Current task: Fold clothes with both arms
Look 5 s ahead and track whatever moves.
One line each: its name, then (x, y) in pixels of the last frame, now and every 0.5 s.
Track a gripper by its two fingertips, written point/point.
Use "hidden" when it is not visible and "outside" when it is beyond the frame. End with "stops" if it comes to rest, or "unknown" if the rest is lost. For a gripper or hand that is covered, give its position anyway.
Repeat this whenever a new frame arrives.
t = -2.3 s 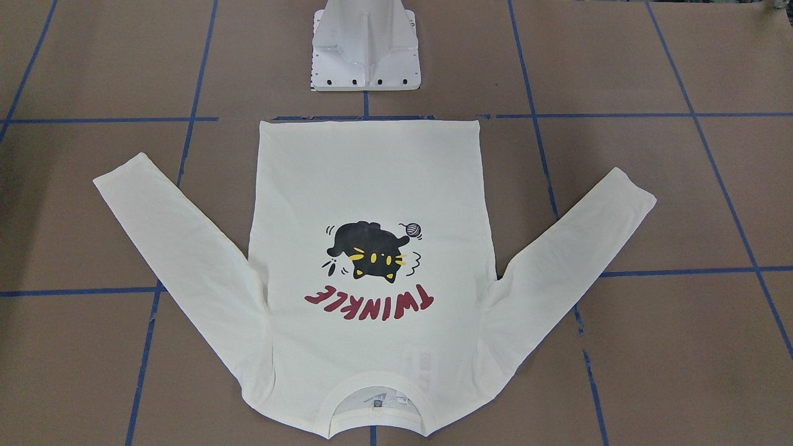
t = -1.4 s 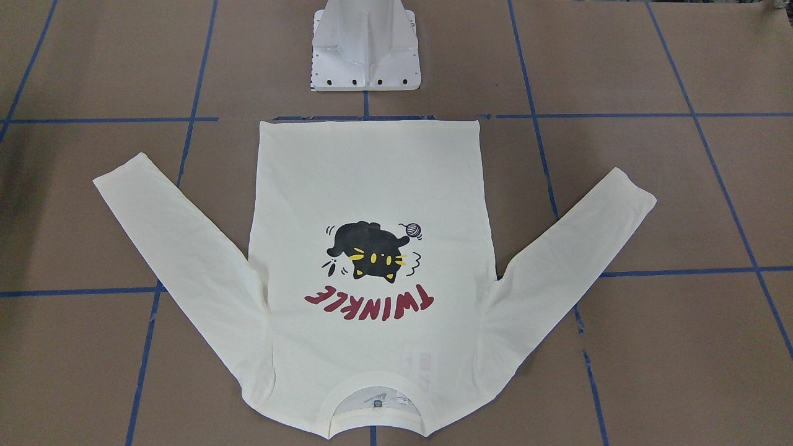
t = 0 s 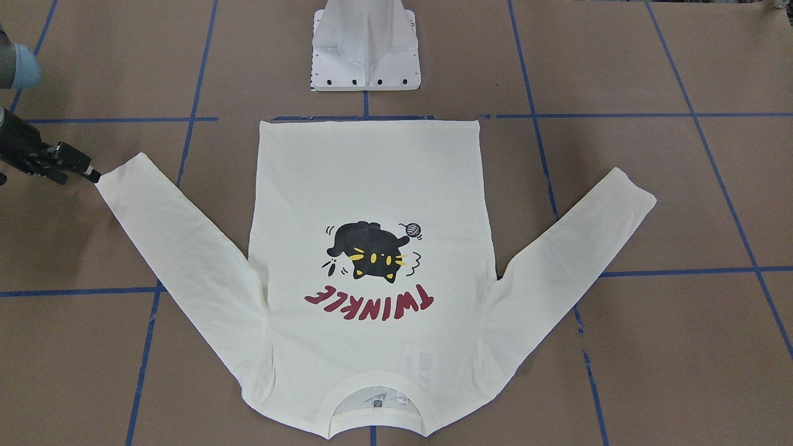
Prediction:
cream long-sleeve shirt: (373, 278) (373, 278) (373, 278) (375, 278) (378, 279) (387, 283) (395, 282) stops
robot's left gripper: outside outside outside outside outside outside outside outside (778, 205)/(735, 184) (691, 207)/(651, 196) (675, 198)/(638, 188)
robot's right gripper: (98, 180)/(67, 182) (113, 185)/(88, 181) (112, 186)/(95, 182) (113, 180)/(113, 180) (185, 197)/(184, 197) (303, 259)/(302, 259) (445, 270)/(444, 269) (500, 226)/(496, 226) (525, 228)/(485, 227) (430, 283)/(384, 273) (292, 312)/(247, 302)

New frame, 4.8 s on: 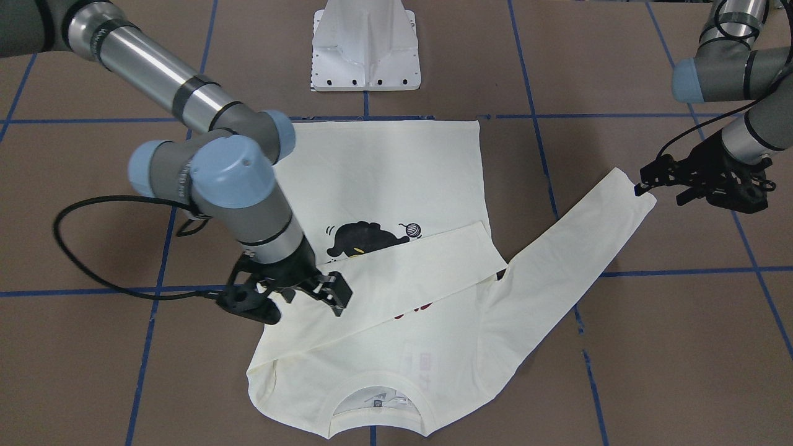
cream long-sleeve shirt: (400, 280) (400, 280) (400, 280) (400, 280) (400, 280) (400, 280) (400, 280) (397, 280) (393, 281) (385, 280) (376, 279)
robot's left gripper: (675, 202)/(636, 193) (679, 191)/(642, 181) (688, 176)/(652, 166) (693, 185)/(657, 178) (682, 199)/(646, 192) (666, 201)/(632, 194) (655, 201)/(633, 197) (641, 202)/(640, 202) (590, 192)/(589, 192) (438, 203)/(437, 203) (307, 221)/(306, 221)
robot's right gripper: (344, 311)/(299, 299) (276, 296)/(232, 288) (211, 292)/(168, 285) (193, 290)/(150, 283) (194, 289)/(152, 282) (200, 288)/(157, 281) (198, 287)/(155, 279) (196, 288)/(154, 280) (192, 285)/(150, 278) (152, 267)/(109, 263) (133, 265)/(90, 262)

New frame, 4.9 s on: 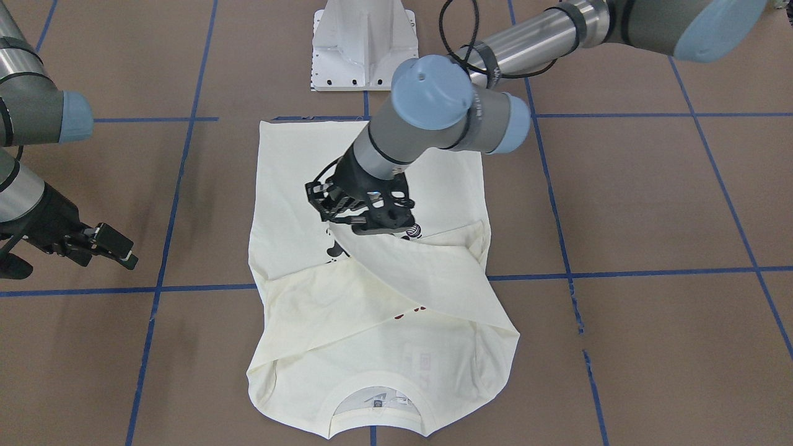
robot's left gripper: (328, 217)/(327, 217) (274, 218)/(272, 218) (279, 223)/(257, 223) (379, 228)/(356, 226) (456, 205)/(434, 201) (471, 197)/(449, 193) (474, 196)/(451, 192) (475, 196)/(451, 192) (475, 195)/(450, 190) (482, 172)/(459, 169) (486, 142)/(469, 144)
robot's right gripper: (134, 265)/(91, 262) (134, 266)/(91, 263) (139, 265)/(96, 264) (210, 238)/(173, 233) (276, 154)/(244, 149) (285, 119)/(258, 113) (279, 128)/(253, 122) (277, 133)/(252, 126) (269, 131)/(265, 130) (272, 122)/(272, 122) (271, 122)/(270, 122)

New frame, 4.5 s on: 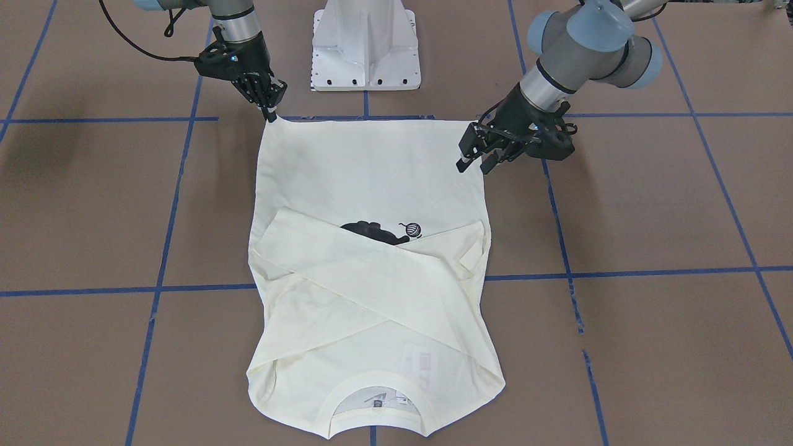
cream long-sleeve shirt: (374, 278) (374, 278) (374, 278) (374, 278) (374, 278) (374, 278) (374, 278) (374, 278) (374, 277) (374, 276) (370, 251)
robot's left gripper: (481, 172)/(458, 170) (486, 143)/(469, 145) (482, 130)/(466, 134) (480, 126)/(465, 130) (473, 121)/(470, 122) (472, 118)/(471, 118) (479, 115)/(464, 119) (480, 118)/(466, 122) (476, 123)/(473, 123) (472, 119)/(472, 119) (456, 85)/(456, 85)
robot's right gripper: (272, 122)/(271, 122) (271, 122)/(270, 122) (270, 123)/(269, 123) (269, 124)/(268, 124) (269, 124)/(269, 123) (270, 123)/(269, 123) (270, 123)/(269, 123) (269, 123)/(268, 123) (269, 124)/(268, 123) (268, 123)/(267, 123) (267, 95)/(267, 95)

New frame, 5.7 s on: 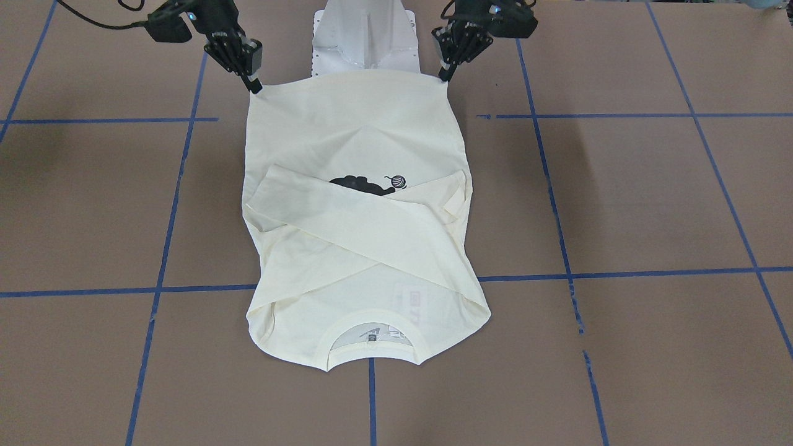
cream long-sleeve shirt: (362, 222) (362, 248) (363, 272) (367, 275) (369, 278) (369, 278) (368, 279) (368, 279) (368, 279) (368, 279) (354, 259)
robot's left gripper: (442, 85)/(442, 85) (460, 199)/(459, 199) (493, 286)/(493, 286) (503, 306)/(502, 306) (518, 313)/(515, 314) (534, 318)/(519, 321) (533, 318)/(518, 321) stops
robot's right gripper: (259, 97)/(258, 97) (247, 215)/(246, 214) (238, 300)/(237, 300) (241, 325)/(240, 324) (245, 330)/(238, 326) (255, 314)/(240, 304) (250, 243)/(232, 234) (255, 219)/(235, 208) (263, 216)/(242, 205) (257, 217)/(239, 208) (251, 212)/(250, 211)

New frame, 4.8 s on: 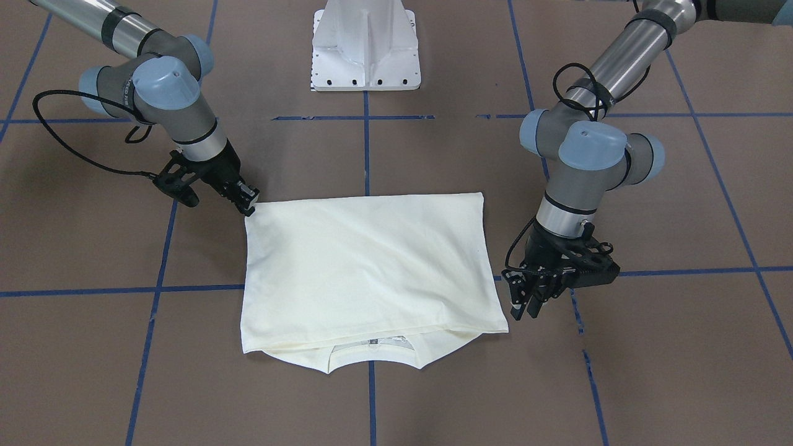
cream long-sleeve shirt: (368, 279) (339, 237) (311, 196) (290, 167) (290, 167) (290, 167) (290, 167) (290, 167) (308, 184) (328, 201) (338, 211)
robot's left gripper: (530, 316)/(515, 318) (522, 311)/(506, 313) (499, 289)/(482, 289) (485, 272)/(468, 270) (459, 232)/(439, 231) (417, 168)/(401, 169) (410, 157)/(394, 159) (411, 160)/(396, 163) (410, 168)/(406, 169) (429, 200)/(427, 200) (441, 291)/(438, 291)
robot's right gripper: (252, 215)/(245, 211) (252, 198)/(252, 197) (242, 88)/(241, 88) (246, 39)/(240, 39) (262, 102)/(233, 98) (240, 199)/(207, 188) (229, 248)/(196, 233) (228, 256)/(196, 240) (229, 257)/(197, 241) (229, 257)/(197, 240) (248, 250)/(216, 239)

